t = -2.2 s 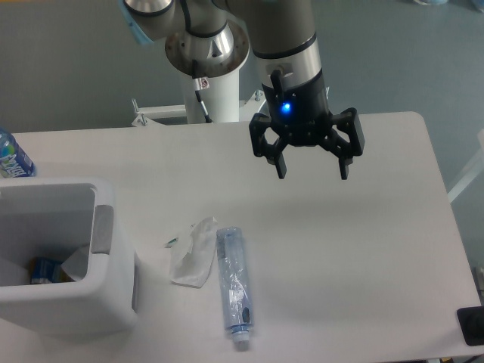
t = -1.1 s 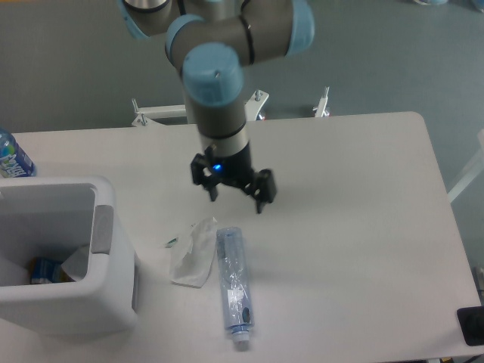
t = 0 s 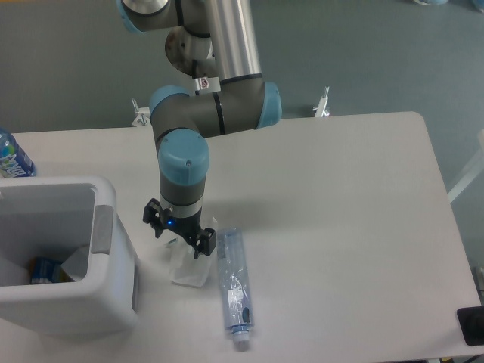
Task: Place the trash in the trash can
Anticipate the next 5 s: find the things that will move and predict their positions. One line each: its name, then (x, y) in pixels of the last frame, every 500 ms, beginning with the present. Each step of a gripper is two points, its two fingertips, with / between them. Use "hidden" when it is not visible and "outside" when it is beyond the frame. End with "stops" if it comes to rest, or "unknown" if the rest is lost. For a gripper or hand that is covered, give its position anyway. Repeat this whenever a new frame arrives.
white plastic wrapper: (193, 253) (193, 253) (200, 234) (207, 214) (195, 198) (159, 191) (74, 229) (60, 254) (75, 271) stops
gripper: (196, 254)/(160, 235) (181, 252)/(179, 250) (173, 243)/(173, 243) (177, 210)/(177, 210) (201, 173)/(201, 173) (143, 164)/(143, 164) (48, 215)/(48, 215) (75, 222)/(12, 199) (162, 228)/(97, 225) (273, 253)/(216, 265) (295, 312)/(246, 320)

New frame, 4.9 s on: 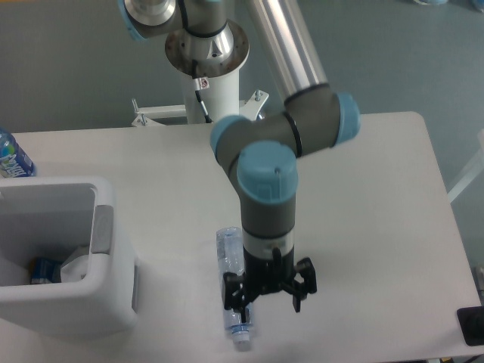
clear plastic bottle: (235, 285) (235, 285) (235, 285) (235, 285) (235, 285) (243, 279) (258, 268) (205, 251) (153, 234) (107, 224) (87, 235)
gripper: (293, 307)/(243, 316) (294, 329)/(249, 337) (273, 337)/(229, 345) (264, 338)/(221, 344) (250, 342)/(234, 344) (247, 342)/(238, 344) (276, 331)/(265, 333) (344, 281)/(330, 285) (244, 269)/(227, 271) (102, 284)/(83, 284) (44, 302)/(26, 300)

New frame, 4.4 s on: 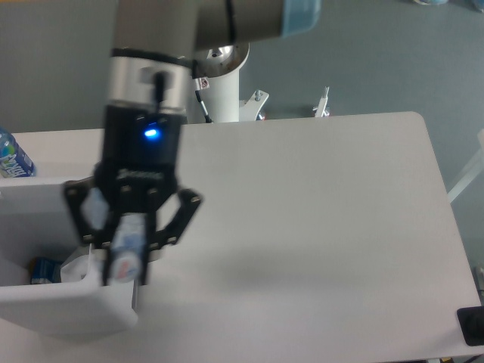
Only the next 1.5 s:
clear plastic bottle: (112, 222) (92, 233) (72, 244) (51, 256)
gripper: (133, 277)/(114, 277) (48, 301)/(30, 300) (28, 313)/(7, 310) (52, 304)/outside

